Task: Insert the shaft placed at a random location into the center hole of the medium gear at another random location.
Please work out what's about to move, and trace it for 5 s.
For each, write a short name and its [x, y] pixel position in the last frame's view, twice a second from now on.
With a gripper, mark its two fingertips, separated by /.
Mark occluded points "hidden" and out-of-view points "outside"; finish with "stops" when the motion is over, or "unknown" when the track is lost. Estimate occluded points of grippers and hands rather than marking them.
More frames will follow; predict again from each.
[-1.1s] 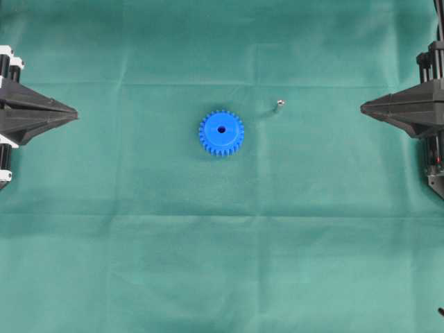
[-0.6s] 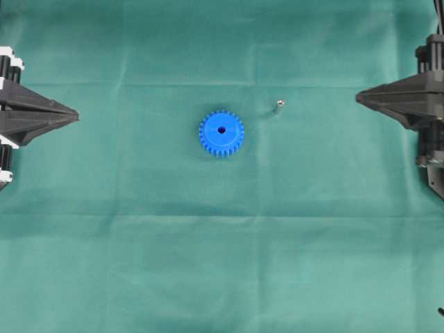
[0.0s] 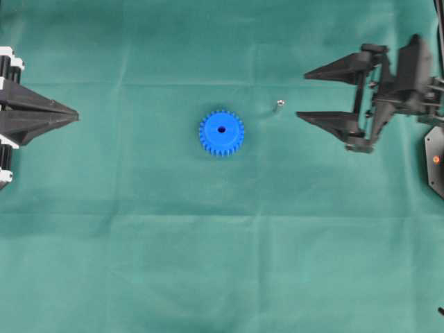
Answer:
small metal shaft: [280, 106] [280, 106] [280, 106] [280, 104] [283, 94] [275, 95] [246, 108] [221, 118] [219, 120] stops
robot's right gripper: [294, 115]/[301, 73] [274, 120]/[282, 84] [270, 116]/[277, 88] [273, 104]/[274, 99] [276, 90]/[277, 85] [274, 89]/[275, 83] [237, 107]/[238, 101] [213, 117]/[213, 111] [210, 119]/[211, 113] stops

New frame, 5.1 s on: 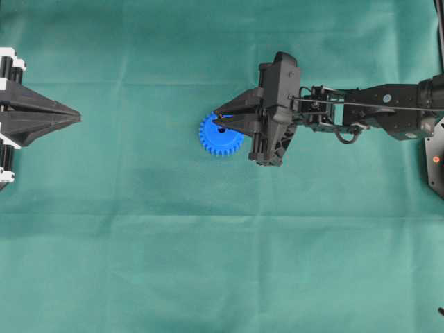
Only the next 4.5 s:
small metal shaft: [219, 120] [219, 125] [217, 127] [220, 126] [219, 124] [220, 126] [221, 129] stops
robot's right gripper: [211, 119]/[211, 113] [210, 124]/[211, 118] [210, 127]/[210, 121] [212, 124]/[212, 118] [211, 122]/[212, 116] [213, 128]/[214, 123] [214, 129]/[214, 123] [211, 140]/[215, 105] [213, 135]/[218, 98] unknown

